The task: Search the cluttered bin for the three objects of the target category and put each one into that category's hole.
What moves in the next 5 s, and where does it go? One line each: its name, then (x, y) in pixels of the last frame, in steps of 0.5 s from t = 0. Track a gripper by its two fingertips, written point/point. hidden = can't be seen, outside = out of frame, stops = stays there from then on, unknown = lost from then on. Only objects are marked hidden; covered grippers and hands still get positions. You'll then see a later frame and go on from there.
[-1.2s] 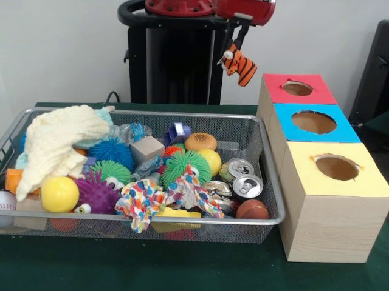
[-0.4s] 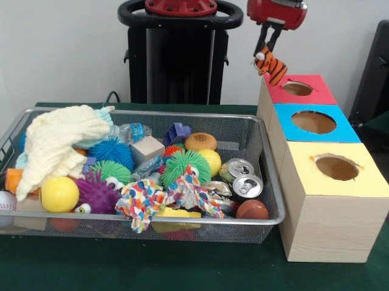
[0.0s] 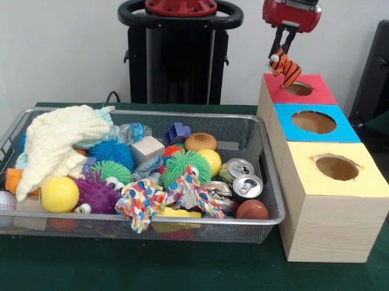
orange tiger plush toy: (285, 67) (279, 76) (270, 76) (269, 69) (277, 68) (282, 70) (283, 72) (283, 72) (284, 72) (285, 73) (287, 75)
gripper: (272, 60)/(272, 60) (263, 75)/(263, 75) (254, 73)/(254, 73) (258, 67)/(258, 67) (273, 64)/(273, 64) (272, 72)/(272, 72) (271, 73)/(271, 73) (272, 73)/(272, 73) (273, 72)/(273, 72) (274, 71)/(274, 71) (275, 70)/(275, 70)

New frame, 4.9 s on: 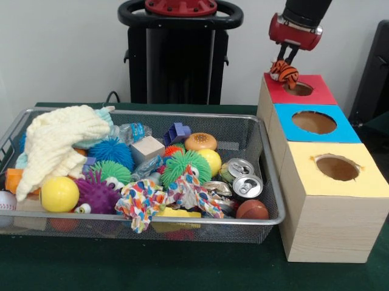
orange tiger plush toy: (285, 73) (296, 81) (308, 86) (317, 89) (317, 91) (309, 91) (302, 104) hidden hidden hidden hidden
gripper: (274, 70)/(274, 70) (280, 71)/(280, 71) (299, 77)/(299, 77) (314, 80)/(314, 80) (315, 80)/(315, 80) (304, 77)/(304, 77) (294, 75)/(294, 75) (291, 75)/(291, 75) (291, 74)/(291, 74) (291, 75)/(291, 75) (278, 91)/(278, 91)

